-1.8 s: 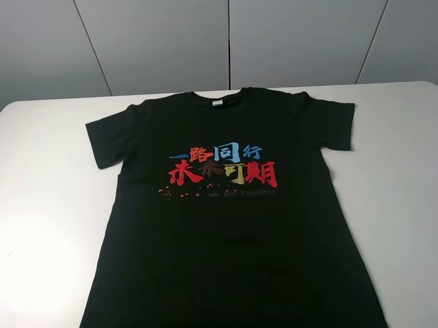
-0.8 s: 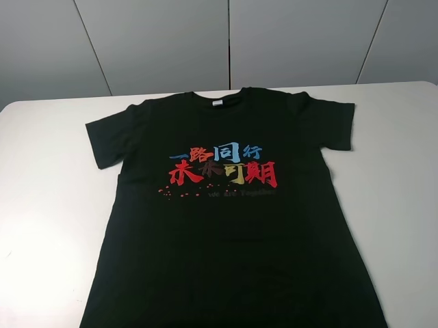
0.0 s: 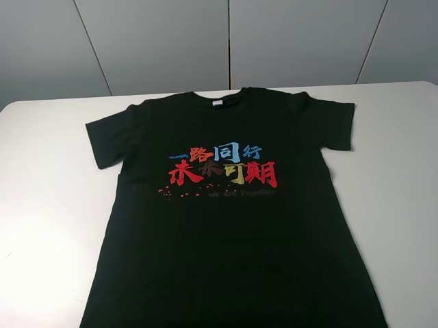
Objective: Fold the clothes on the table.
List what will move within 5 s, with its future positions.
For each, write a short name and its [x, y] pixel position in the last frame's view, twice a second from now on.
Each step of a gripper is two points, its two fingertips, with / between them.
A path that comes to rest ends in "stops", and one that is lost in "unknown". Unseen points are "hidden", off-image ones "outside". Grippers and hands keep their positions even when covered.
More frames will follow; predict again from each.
left gripper: outside outside outside outside [91, 124]/[95, 117] [125, 173]/[132, 160] [127, 185]/[135, 167] [129, 188]/[137, 169] [131, 190]/[137, 173] [129, 186]/[134, 176] [127, 182]/[131, 178]
right gripper: outside outside outside [401, 90]/[404, 100] [371, 99]/[375, 108] [362, 106]/[367, 114] [342, 122]/[347, 130] [323, 140]/[328, 147] stops

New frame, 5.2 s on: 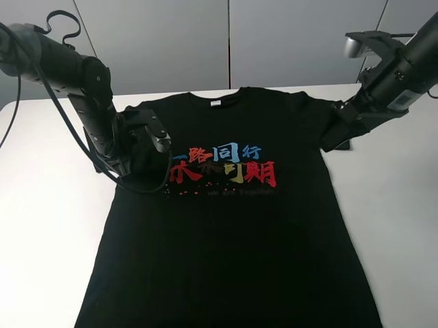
right gripper: [321, 145]/[326, 151] [299, 155]/[304, 161] [301, 172]/[303, 182] [304, 171]/[307, 187] [306, 169]/[308, 184] [306, 168]/[309, 182] [307, 168]/[310, 181] [308, 168]/[311, 180] [306, 172]/[309, 186] [308, 172]/[311, 186] [312, 169]/[315, 174]

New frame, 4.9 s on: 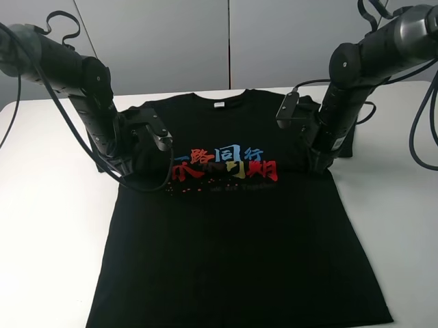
black printed T-shirt: [231, 208] [232, 206] [235, 154] [235, 99] [238, 111] [241, 142] [242, 149] [244, 153] [246, 145] [240, 139] [236, 139]
left gripper: [129, 182]/[133, 178] [130, 180]/[134, 176] [132, 115]/[136, 111] [125, 53]/[129, 49] [122, 78]/[126, 74] [127, 109]/[131, 104] [131, 126]/[136, 121] [136, 141]/[140, 136] [139, 135]/[143, 131] [144, 126]/[147, 122] [142, 126]/[149, 123]
right gripper: [313, 169]/[315, 174] [310, 166]/[314, 171] [304, 95]/[308, 99] [306, 31]/[310, 36] [319, 46]/[325, 53] [336, 95]/[342, 101] [337, 106]/[343, 112] [336, 111]/[342, 118] [324, 99]/[330, 105] [306, 109]/[311, 114] [296, 120]/[306, 123]

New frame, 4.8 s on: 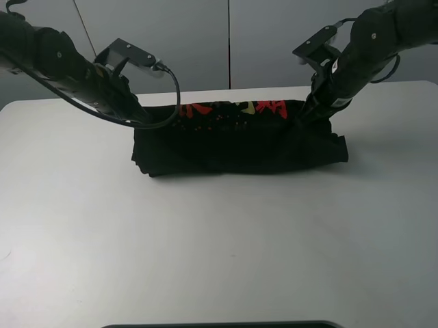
black printed T-shirt: [235, 138] [237, 141] [238, 144] stops
left gripper: [148, 123]/[151, 120] [133, 130]/[146, 127] [118, 138]/[142, 135] [106, 145]/[139, 143] [104, 137]/[139, 134] [107, 133]/[141, 130] [111, 144]/[144, 140] [113, 158]/[144, 152] [110, 160]/[142, 155] [107, 161]/[140, 157] [107, 161]/[140, 158]
right gripper: [297, 120]/[301, 125] [294, 120]/[314, 119] [292, 119]/[327, 113] [290, 122]/[337, 114] [291, 130]/[336, 127] [288, 134]/[332, 134] [287, 135]/[329, 135] [288, 135]/[330, 135] [290, 141]/[335, 139] [290, 150]/[335, 146] [291, 151]/[330, 149]

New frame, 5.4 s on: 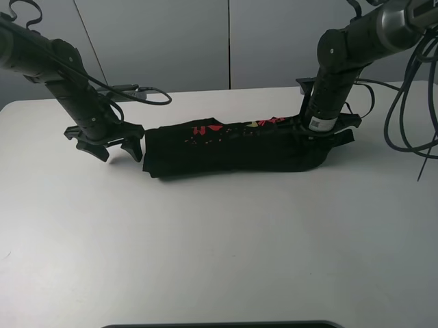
black printed T-shirt: [243, 146] [244, 144] [247, 141] [249, 139] [228, 136] [211, 144] [199, 155] stops
left gripper: [105, 161]/[140, 161] [105, 162]/[140, 162] [104, 164]/[138, 165] [104, 166]/[137, 168] [107, 169]/[140, 168] [107, 169]/[141, 168] [107, 169]/[140, 169] [107, 169]/[140, 169] [109, 169]/[142, 168] [119, 142]/[152, 138] [162, 112]/[196, 110]
right gripper: [305, 151]/[311, 151] [307, 146]/[313, 146] [287, 129]/[292, 130] [267, 113]/[272, 114] [235, 102]/[240, 104] [204, 124]/[209, 126] [175, 149]/[180, 151] [160, 154]/[166, 155] [171, 118]/[211, 109] [246, 114]/[282, 93] [294, 132]/[334, 116]

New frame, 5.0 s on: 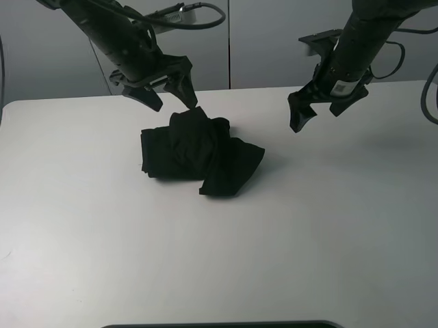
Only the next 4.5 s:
black printed T-shirt: [201, 154] [201, 154] [199, 154] [194, 151] [187, 147] [179, 144] [176, 143] [174, 144] [171, 147] [168, 149]
left gripper: [159, 111]/[193, 108] [197, 126]/[230, 130] [190, 140]/[215, 146] [175, 134]/[187, 137] [159, 125]/[173, 128] [141, 113]/[169, 119] [129, 108]/[162, 116] [118, 119]/[151, 126] [108, 133]/[139, 139] [97, 147]/[127, 152]
right gripper: [295, 132]/[334, 115] [288, 131]/[329, 118] [285, 130]/[327, 119] [287, 133]/[327, 119] [269, 135]/[296, 129] [236, 137]/[243, 146] [213, 142]/[211, 159] [203, 146]/[200, 163] [196, 148]/[194, 165] [189, 150]/[187, 167]

